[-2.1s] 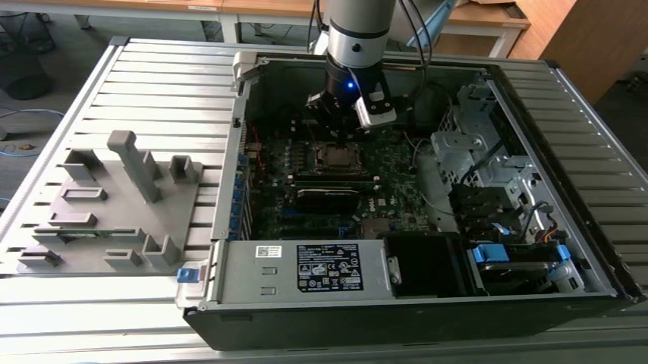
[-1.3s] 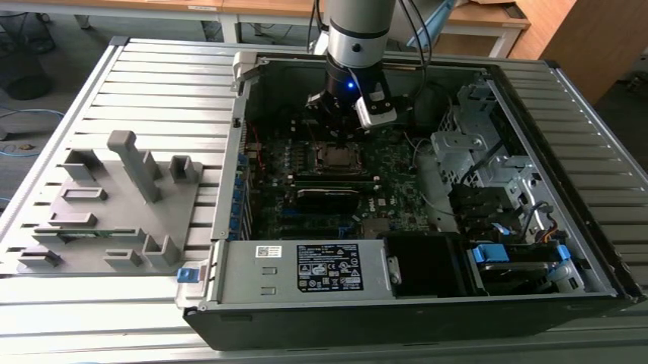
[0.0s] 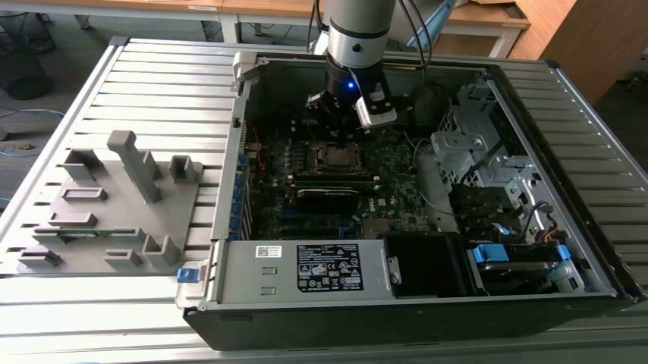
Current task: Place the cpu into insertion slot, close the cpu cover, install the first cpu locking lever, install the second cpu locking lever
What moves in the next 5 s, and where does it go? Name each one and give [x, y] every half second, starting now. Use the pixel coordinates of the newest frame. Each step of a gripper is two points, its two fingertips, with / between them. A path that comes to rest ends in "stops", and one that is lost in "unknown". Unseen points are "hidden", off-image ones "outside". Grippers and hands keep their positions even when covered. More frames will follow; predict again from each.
gripper: [343, 145]/[343, 145] [343, 145]/[343, 145] [343, 145]/[343, 145] [343, 145]/[343, 145] [343, 146]/[343, 146] [341, 146]/[341, 146] [337, 147]/[337, 147] [333, 149]/[333, 149] [327, 151]/[327, 151] stops

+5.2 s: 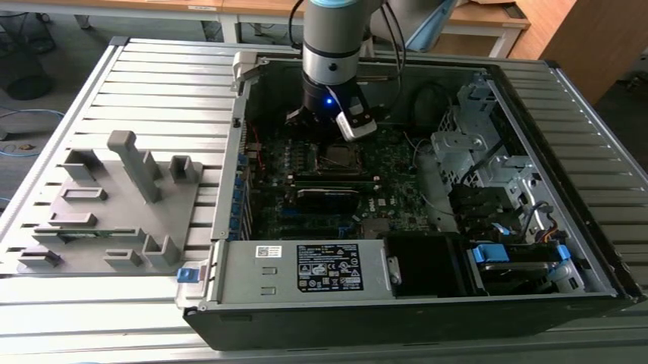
gripper: [325, 156]/[325, 156] [325, 155]/[325, 155] [325, 152]/[325, 152] [326, 148]/[326, 148] [326, 148]/[326, 148] [330, 148]/[329, 148] [338, 148]/[337, 148] [343, 148]/[343, 148] stops

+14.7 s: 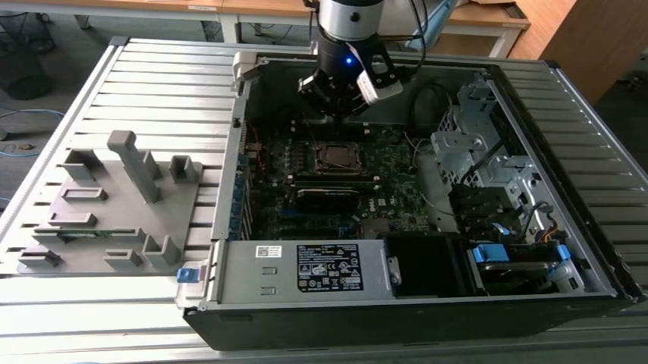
gripper: [339, 131]/[338, 131] [339, 129]/[339, 129] [339, 128]/[339, 128] [339, 128]/[339, 128] [334, 128]/[334, 128] [326, 129]/[326, 129] [318, 129]/[318, 129] [312, 129]/[312, 129] [309, 129]/[309, 129] stops

